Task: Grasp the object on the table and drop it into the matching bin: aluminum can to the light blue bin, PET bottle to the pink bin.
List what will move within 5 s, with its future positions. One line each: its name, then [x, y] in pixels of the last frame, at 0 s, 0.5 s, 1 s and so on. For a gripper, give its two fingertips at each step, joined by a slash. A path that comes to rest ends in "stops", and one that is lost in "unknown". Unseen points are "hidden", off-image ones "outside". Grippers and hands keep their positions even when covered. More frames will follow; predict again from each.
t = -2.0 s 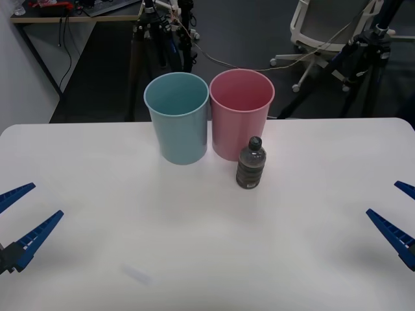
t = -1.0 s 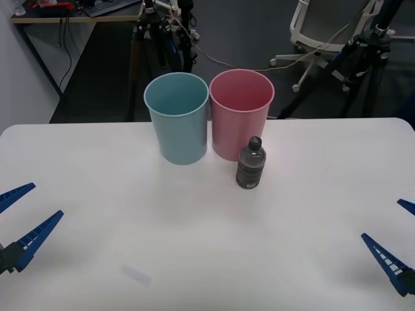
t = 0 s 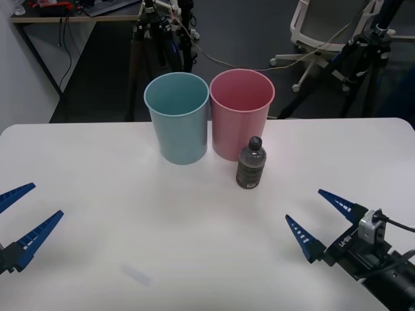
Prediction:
clear PET bottle with dark label: [251, 164] [251, 164] [251, 164] [251, 164] [251, 164] [251, 164] [251, 164] [255, 168] [265, 178] [275, 188] [289, 172]
robot's right gripper: [289, 217]/[319, 194] [267, 203]/[295, 180] [255, 192]/[283, 171] [245, 182]/[274, 163] [235, 175]/[264, 157] [229, 169]/[258, 151] [228, 166]/[257, 148] [235, 161]/[253, 151] [242, 159]/[250, 154] [256, 179]/[265, 172] [287, 192]/[296, 185]

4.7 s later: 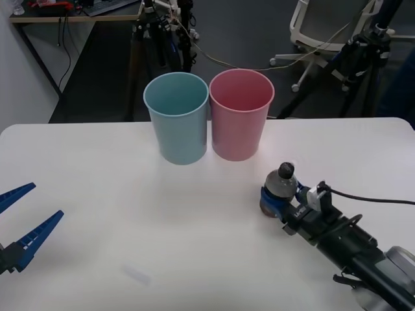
clear PET bottle with dark label: [278, 191] [294, 162] [310, 134] [314, 103] [293, 68] [272, 42] [263, 35] [253, 37] [244, 53] [238, 98] [234, 126]
robot's right gripper: [266, 187]/[275, 181] [294, 185]/[302, 178] [301, 143]/[311, 134] [295, 93]/[305, 84] [273, 64]/[282, 56] [252, 42]/[262, 37] [247, 32]/[256, 27] [239, 35]/[248, 31] [229, 40]/[239, 36] [220, 43]/[243, 32] [214, 43]/[248, 27]

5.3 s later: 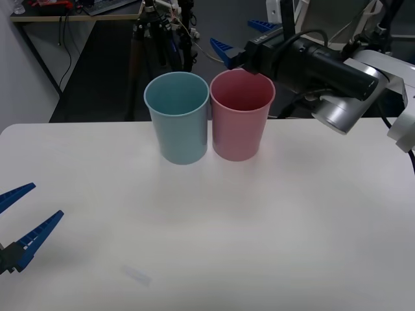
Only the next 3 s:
robot's right gripper: [214, 42]/[248, 26] [221, 41]/[254, 24] [243, 53]/[277, 34] [283, 80]/[317, 65] [303, 121]/[333, 104] [314, 160]/[343, 145] [316, 201]/[346, 179]

